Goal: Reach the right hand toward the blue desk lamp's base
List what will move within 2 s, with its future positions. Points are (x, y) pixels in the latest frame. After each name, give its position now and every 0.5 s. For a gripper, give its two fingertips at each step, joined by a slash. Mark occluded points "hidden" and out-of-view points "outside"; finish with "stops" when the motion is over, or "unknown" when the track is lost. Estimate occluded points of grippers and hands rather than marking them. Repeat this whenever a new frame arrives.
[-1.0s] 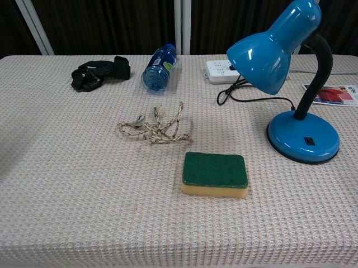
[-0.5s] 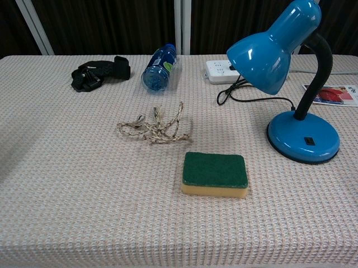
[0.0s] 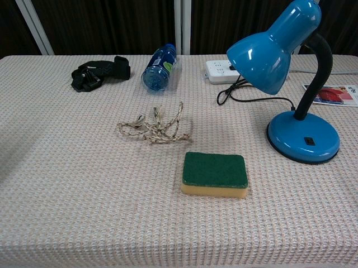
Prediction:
robot gripper: outside (346, 117)/(357, 150) (320, 131)/(351, 166) (309, 140)/(349, 178) (315, 128)/(353, 165)

